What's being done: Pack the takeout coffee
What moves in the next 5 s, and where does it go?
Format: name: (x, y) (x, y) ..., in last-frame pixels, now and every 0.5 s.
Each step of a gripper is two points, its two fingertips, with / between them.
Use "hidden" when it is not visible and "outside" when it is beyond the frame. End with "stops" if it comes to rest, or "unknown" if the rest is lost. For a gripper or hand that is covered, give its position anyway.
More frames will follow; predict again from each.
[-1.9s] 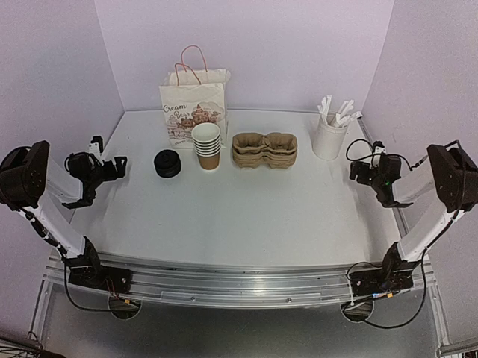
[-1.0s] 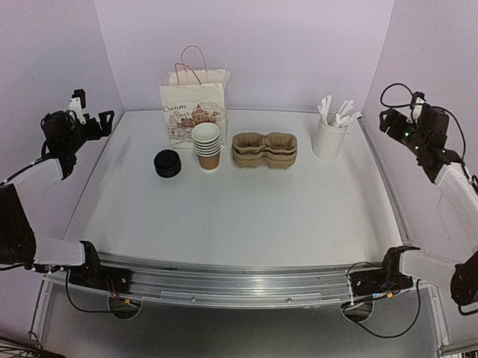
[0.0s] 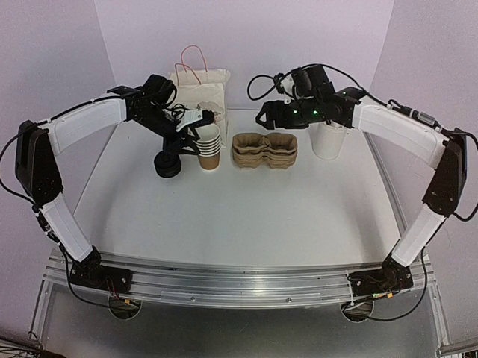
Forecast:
brown paper cup: (207, 139) (207, 139) (207, 139) (207, 139) (206, 140) (205, 138) (203, 128) (200, 118) (209, 155) (218, 189) (217, 191)
left gripper: (199, 153)/(200, 139) (206, 147)/(209, 139) (204, 144)/(209, 140) (205, 144)/(210, 141) (205, 145)/(209, 142) (204, 142)/(208, 139) (202, 132)/(206, 129) (197, 122)/(201, 120) (203, 160)/(206, 158) (209, 196)/(212, 193) (206, 199)/(212, 193)
right gripper: (256, 122)/(256, 118) (246, 125)/(246, 121) (239, 130)/(239, 127) (235, 131)/(235, 128) (229, 141)/(229, 138) (220, 147)/(220, 144) (217, 136)/(217, 133) (228, 118)/(229, 115) (245, 119)/(246, 115) (260, 120)/(261, 116) (259, 121)/(260, 117)

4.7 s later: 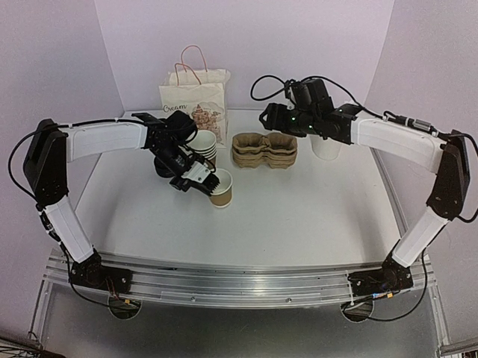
brown paper cup: (219, 188) (216, 193) (214, 197) stops
left gripper: (210, 195)/(212, 192) (204, 202)/(212, 194) (197, 201)/(209, 189) (181, 160)/(187, 144) (160, 154)/(163, 142) (164, 166)/(169, 157) (164, 168)/(170, 160) (164, 168)/(170, 160) (164, 167)/(170, 161) (167, 178)/(172, 170) (170, 183)/(173, 175)
right gripper: (260, 120)/(261, 116) (259, 121)/(260, 118) (258, 122)/(259, 119) (258, 122)/(258, 118) (257, 122)/(258, 118) (258, 124)/(258, 121) (258, 126)/(258, 123) (257, 127)/(258, 123) stops

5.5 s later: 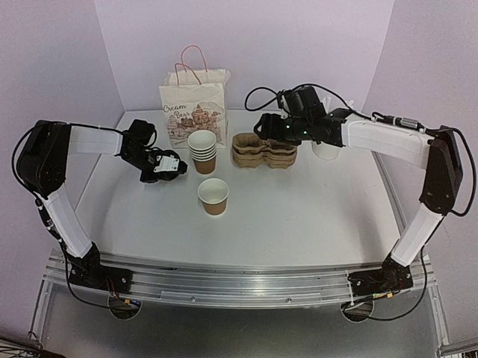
black plastic lid: (169, 162) (172, 159) (178, 162) (184, 165) (196, 172) (211, 183) (211, 189) (213, 190) stops
left gripper: (168, 180)/(171, 172) (166, 177)/(169, 170) (171, 174)/(174, 168) (176, 171)/(179, 166) (188, 176)/(191, 172) (205, 186)/(208, 182) (203, 192)/(206, 188) (205, 192)/(208, 188) (207, 191)/(210, 187) stops
right gripper: (254, 131)/(255, 128) (253, 132)/(254, 128) (251, 132)/(252, 129) (249, 132)/(249, 129) (240, 144)/(240, 141) (227, 163)/(227, 160) (218, 167)/(218, 164) (218, 172)/(218, 168) (219, 172)/(219, 169) stops

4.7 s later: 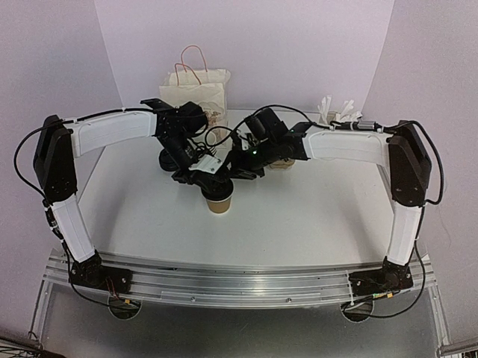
left gripper: (209, 190)/(212, 186) (210, 192)/(213, 188) (211, 192)/(214, 189) (210, 192)/(214, 188) (209, 192)/(215, 186) (206, 189)/(216, 182) (205, 191)/(214, 183) (205, 190)/(213, 183) (205, 190)/(212, 183) (205, 188)/(212, 179) (202, 184)/(209, 169)

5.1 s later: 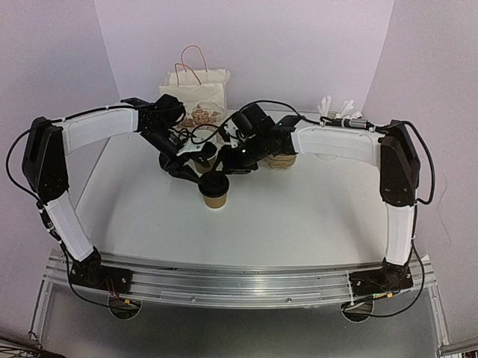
left gripper: (200, 182)/(208, 166) (197, 187)/(203, 167) (200, 183)/(205, 163) (202, 188)/(207, 168) (202, 188)/(207, 169) (202, 189)/(207, 170) (202, 187)/(207, 168) (203, 186)/(208, 167) (206, 184)/(211, 164) (204, 172)/(203, 159) (201, 173)/(199, 169)
right gripper: (213, 173)/(212, 170) (222, 187)/(223, 173) (220, 194)/(222, 174) (216, 194)/(220, 176) (213, 195)/(218, 177) (211, 196)/(217, 177) (211, 196)/(217, 177) (213, 194)/(218, 176) (211, 189)/(217, 173) (219, 172)/(221, 164) (230, 172)/(230, 169)

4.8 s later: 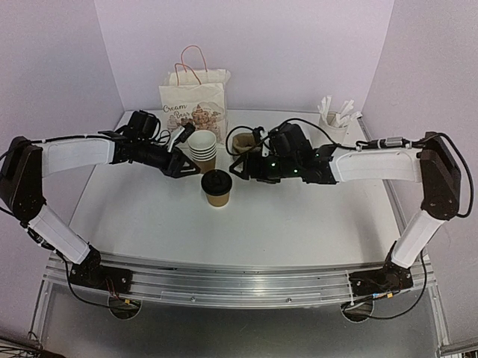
left gripper: (200, 172)/(199, 168) (201, 175)/(200, 172) (203, 179)/(202, 176) (203, 179)/(202, 176) (202, 179)/(202, 176) (202, 178)/(202, 175) (202, 179)/(202, 176) (202, 179)/(201, 176) (198, 182)/(197, 179) (198, 181)/(197, 176) (199, 183)/(198, 170)
right gripper: (229, 170)/(230, 167) (230, 177)/(231, 173) (231, 183)/(231, 180) (230, 186)/(231, 182) (229, 186)/(230, 181) (229, 186)/(229, 181) (228, 186)/(229, 181) (228, 186)/(228, 181) (224, 179)/(224, 175) (222, 177)/(222, 174) (224, 184)/(225, 180)

